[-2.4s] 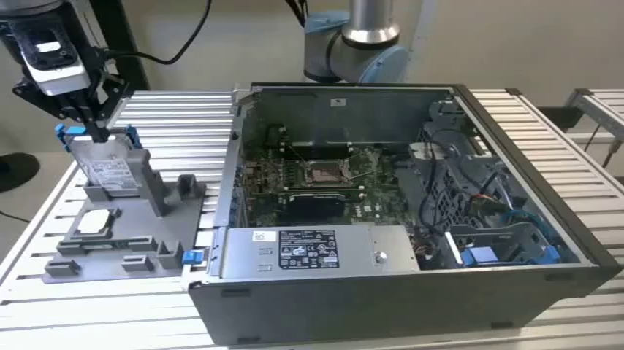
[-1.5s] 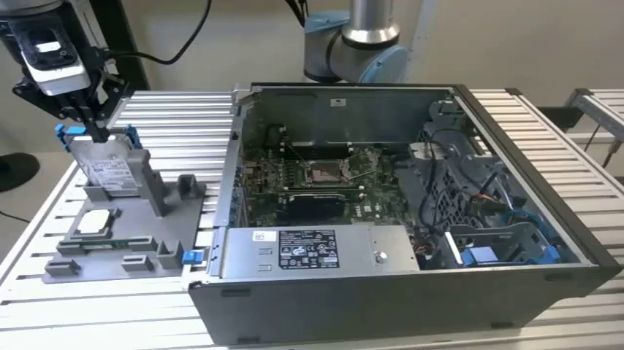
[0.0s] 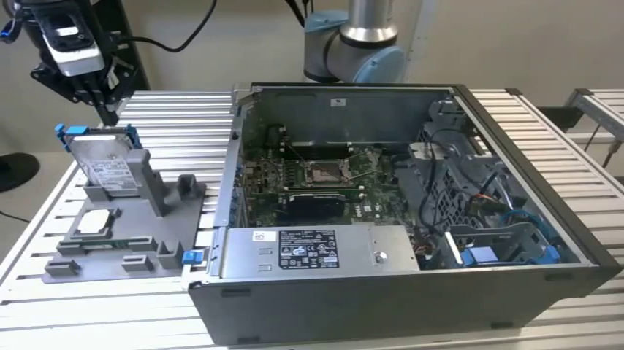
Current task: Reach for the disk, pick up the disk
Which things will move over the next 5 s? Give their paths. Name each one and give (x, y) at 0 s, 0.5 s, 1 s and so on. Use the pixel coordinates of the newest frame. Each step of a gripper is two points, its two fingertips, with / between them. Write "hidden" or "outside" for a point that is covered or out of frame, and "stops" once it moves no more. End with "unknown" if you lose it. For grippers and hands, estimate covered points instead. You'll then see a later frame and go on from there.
black robot gripper: (108, 125)/(114, 124) (110, 123)/(116, 122) (111, 122)/(117, 121) (108, 121)/(114, 120) (104, 121)/(110, 120) (101, 122)/(107, 121) (93, 122)/(99, 121) (84, 122)/(90, 121) (76, 122)/(82, 121) (68, 122)/(74, 121) (66, 122)/(72, 121)

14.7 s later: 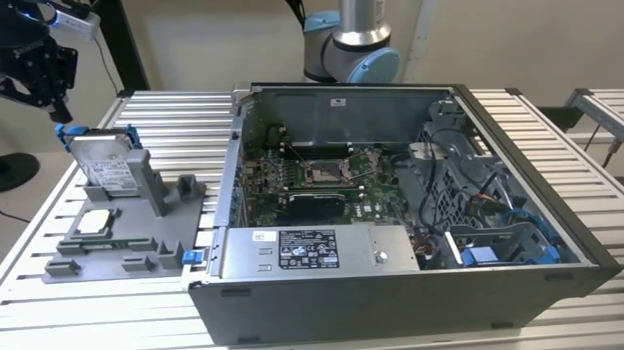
black robot gripper: (63, 123)/(67, 122) (64, 123)/(68, 122) (64, 123)/(68, 122) (62, 125)/(70, 119) (58, 128)/(74, 116) (57, 130)/(76, 115) (56, 130)/(77, 114) (57, 134)/(79, 116) (61, 138)/(82, 120) (65, 143)/(85, 125) (69, 147)/(88, 129)

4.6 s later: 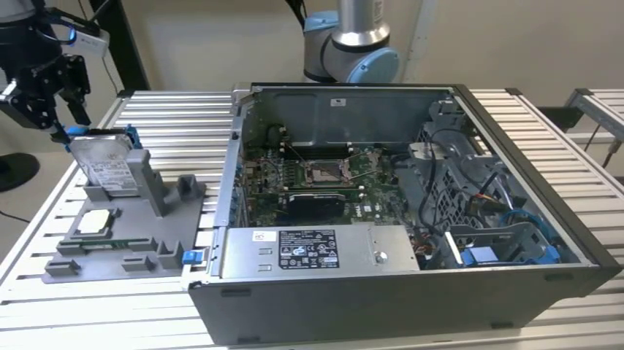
black robot gripper: (65, 144)/(86, 125) (69, 148)/(89, 129) (73, 152)/(92, 133) (77, 155)/(95, 137) (80, 159)/(97, 140) (83, 162)/(100, 144) (87, 167)/(103, 147) (88, 169)/(105, 150) (89, 170)/(105, 151) (90, 171)/(105, 152) (92, 169)/(102, 157)

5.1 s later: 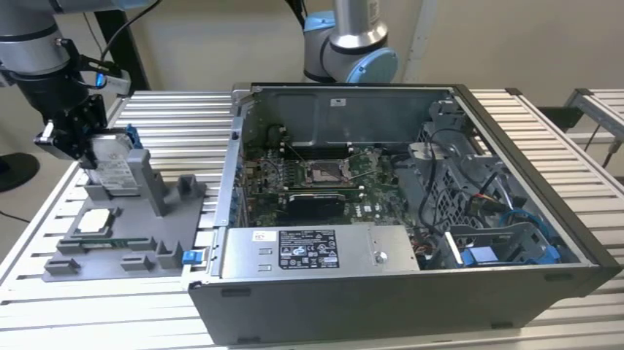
hard disk in blue caddy: (108, 160) (108, 160) (108, 160) (108, 160) (108, 160) (107, 158) (105, 155) (103, 151) (101, 147) (98, 143) (96, 139)
black robot gripper: (93, 168)/(100, 158) (93, 168)/(100, 159) (93, 168)/(100, 159) (93, 168)/(100, 159) (92, 168)/(100, 159) (92, 166)/(99, 157) (89, 163)/(97, 154) (87, 159)/(94, 150) (84, 154)/(91, 146) (81, 150)/(88, 141) (78, 146)/(85, 137)

